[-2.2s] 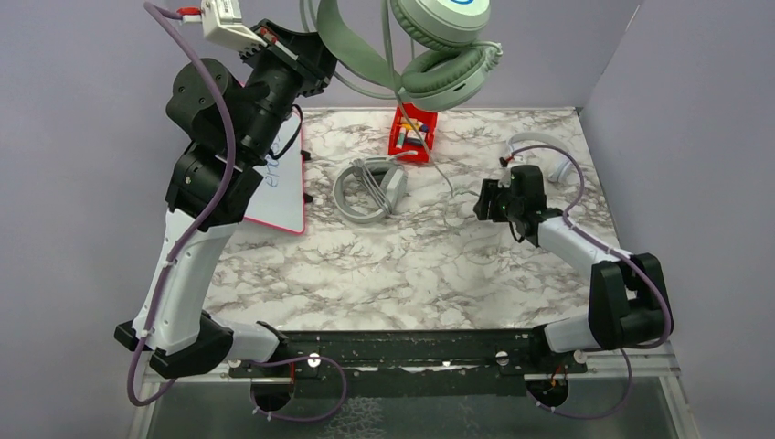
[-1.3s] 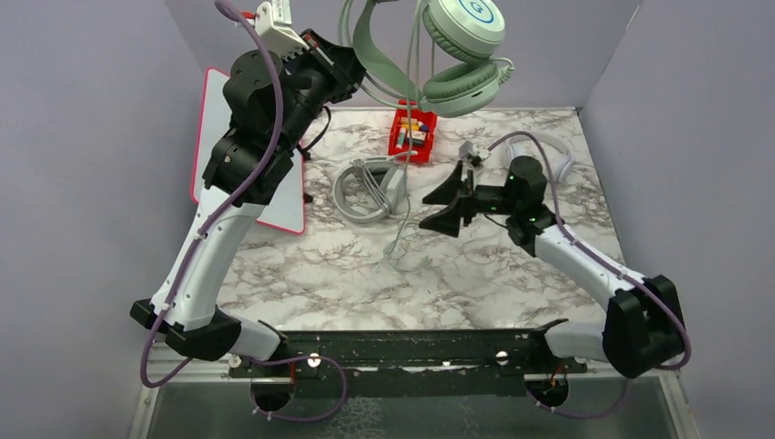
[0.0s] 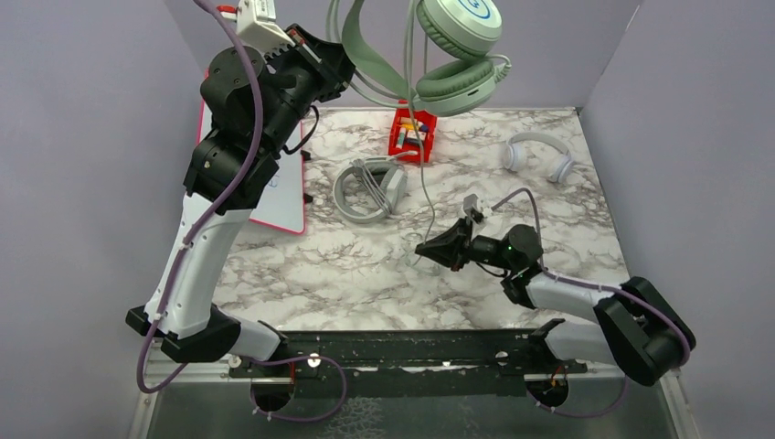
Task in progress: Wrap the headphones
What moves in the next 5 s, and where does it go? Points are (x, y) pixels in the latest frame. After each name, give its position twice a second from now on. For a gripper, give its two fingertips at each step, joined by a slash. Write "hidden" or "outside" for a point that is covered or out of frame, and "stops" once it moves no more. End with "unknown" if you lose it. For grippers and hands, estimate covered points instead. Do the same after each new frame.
green wired headphones: (431, 49) (451, 91) (440, 175) (418, 205) (400, 211) (390, 200) (389, 192) (394, 179) (406, 154) (430, 117) (441, 105)
robot's left gripper: (358, 45)/(358, 45) (383, 80)/(383, 80) (394, 169)/(394, 169) (373, 201)/(373, 201) (362, 199)/(362, 199) (345, 184)/(345, 184) (340, 183)/(340, 183) (344, 173)/(344, 173) (357, 149)/(357, 149) (377, 122)/(377, 122) (389, 114)/(389, 114)
robot's right gripper: (417, 246)/(417, 245) (441, 193)/(441, 193) (473, 155)/(473, 155) (480, 137)/(480, 136) (464, 127)/(465, 127) (466, 131)/(466, 130) (469, 126)/(470, 126) (434, 138)/(435, 138) (409, 169)/(409, 169) (415, 165)/(415, 165) (421, 171)/(428, 167)

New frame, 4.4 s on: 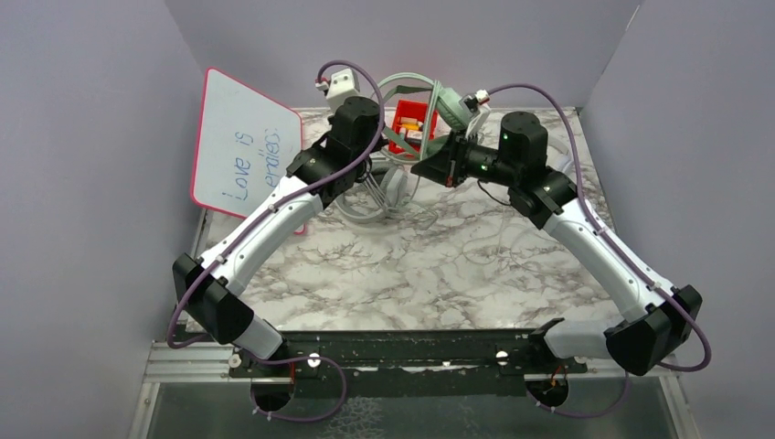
green wired headphones: (427, 119) (441, 108) (443, 92) (453, 82) (458, 85) (457, 84) (455, 80) (443, 62) (398, 27) (424, 51) (430, 55)
robot's left gripper: (374, 125)/(374, 125) (389, 120)/(389, 120) (388, 104)/(388, 104) (392, 94)/(392, 94) (399, 96)/(399, 96) (399, 96)/(399, 96) (396, 91)/(396, 91) (370, 56)/(370, 56) (315, 21)/(315, 21) (347, 47)/(347, 47) (359, 56)/(359, 56)
robot's right gripper: (412, 169)/(413, 168) (424, 167)/(427, 165) (433, 209)/(452, 195) (449, 194)/(462, 177) (421, 213)/(419, 188) (428, 220)/(426, 192) (419, 205)/(419, 204) (465, 207)/(466, 207) (475, 232)/(476, 232) (446, 219)/(458, 205) (402, 208)/(401, 176)

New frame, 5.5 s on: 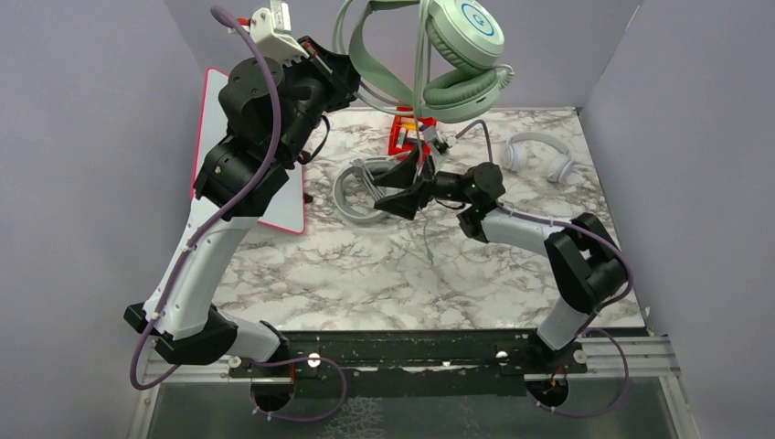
green wired headphones: (436, 58) (436, 58) (440, 62) (440, 63) (441, 63) (446, 69) (453, 118) (434, 199) (406, 215) (396, 203) (395, 194)
robot's left gripper: (362, 57)/(362, 57) (363, 57)/(363, 57) (365, 58)/(365, 58) (366, 58)/(366, 58) (367, 58)/(367, 58) (367, 58)/(367, 58) (403, 104)/(403, 104) (387, 188)/(387, 188) (366, 182)/(366, 182) (358, 168)/(358, 168) (345, 161)/(345, 161)
robot's right gripper: (374, 203)/(372, 182) (380, 218)/(379, 193) (388, 203)/(394, 179) (384, 216)/(387, 196) (384, 221)/(385, 212) (410, 232)/(411, 232) (440, 188)/(440, 187) (459, 172)/(460, 172) (462, 171)/(462, 171) (454, 171)/(454, 170) (457, 175)/(457, 175)

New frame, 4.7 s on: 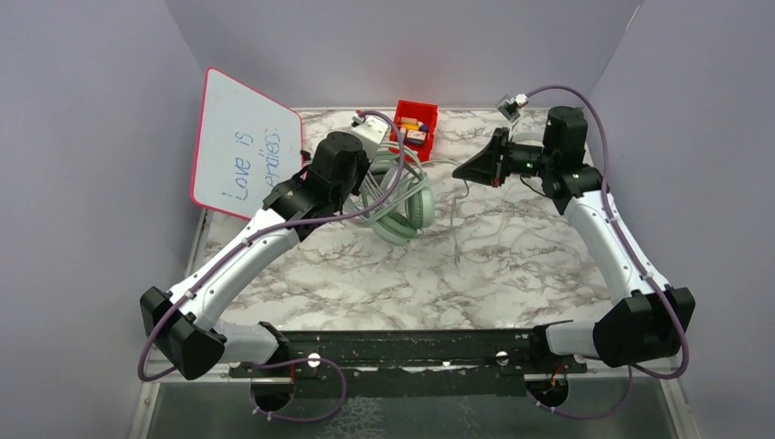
green wired headphones: (395, 196) (395, 192) (407, 183) (426, 169) (432, 154) (437, 147) (442, 122) (446, 97) (447, 89) stops
robot's left gripper: (353, 164)/(353, 164) (349, 160)/(349, 160) (356, 155)/(356, 155) (377, 150)/(377, 150) (372, 141)/(372, 141) (379, 138)/(379, 138) (388, 124)/(388, 124) (388, 112)/(388, 112) (383, 102)/(383, 102) stops
robot's right gripper: (454, 172)/(455, 171) (454, 177)/(454, 177) (426, 179)/(426, 179) (412, 164)/(413, 164) (421, 163)/(422, 163) (424, 163)/(425, 162) (429, 171)/(433, 170) (428, 193)/(445, 184) (421, 232)/(434, 204) (431, 192)/(450, 196) (425, 198)/(430, 230)

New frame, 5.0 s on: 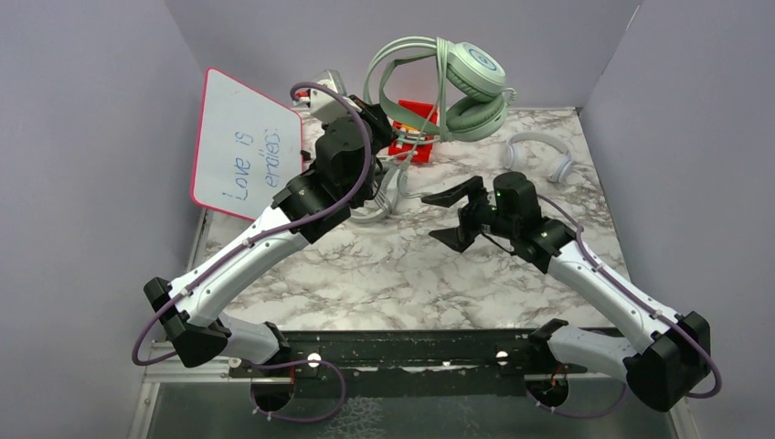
green wired headphones: (446, 90) (446, 101) (447, 102) (444, 103) (447, 120) (456, 181) (449, 232) (441, 228) (441, 201) (441, 217) (436, 241)
robot's left gripper: (382, 105)/(382, 105) (384, 113)/(384, 113) (385, 113)/(385, 113) (385, 113)/(385, 113) (383, 119)/(383, 119) (398, 160)/(398, 160) (410, 195)/(410, 195) (418, 188)/(418, 188) (399, 157)/(399, 157) (393, 184)/(393, 184) (391, 213)/(391, 213)
robot's right gripper: (425, 198)/(430, 230) (419, 192)/(420, 225) (420, 187)/(420, 220) (412, 198)/(412, 204) (439, 211)/(439, 211) (452, 168)/(452, 169) (455, 161)/(455, 161) (458, 163)/(458, 163) (464, 159)/(464, 159) (462, 175)/(462, 175) (458, 201)/(458, 199)

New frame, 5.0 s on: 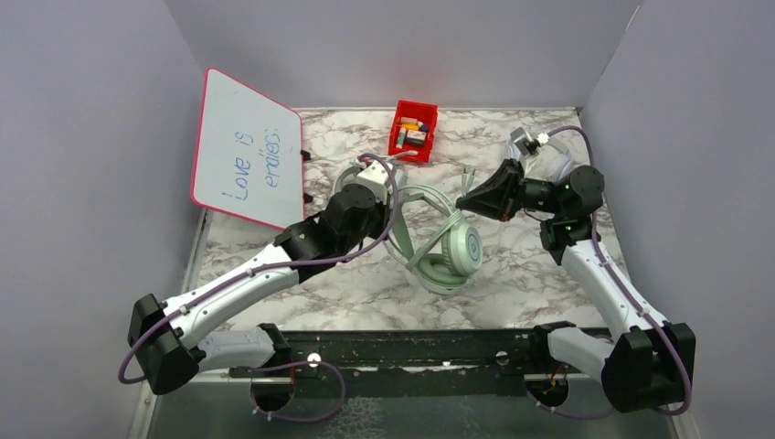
green wired headphones: (436, 241) (431, 246) (441, 242) (452, 232) (465, 216) (470, 217) (475, 219) (482, 217) (481, 216) (477, 215) (469, 223)
robot's left gripper: (391, 212)/(391, 212) (390, 219)/(390, 219) (393, 218)/(393, 218) (428, 168)/(428, 168) (440, 166)/(440, 166) (461, 179)/(461, 179) (469, 177)/(469, 177) (480, 167)/(480, 167) (484, 163)/(484, 163) (480, 163)/(480, 163) (475, 168)/(475, 168)
robot's right gripper: (458, 200)/(458, 199) (455, 201)/(455, 201) (457, 198)/(457, 198) (452, 187)/(452, 187) (451, 176)/(451, 176) (449, 192)/(450, 192) (449, 186)/(451, 184) (451, 183)/(459, 176) (457, 170)/(467, 158) (464, 171)/(486, 163) (459, 171)/(472, 168)

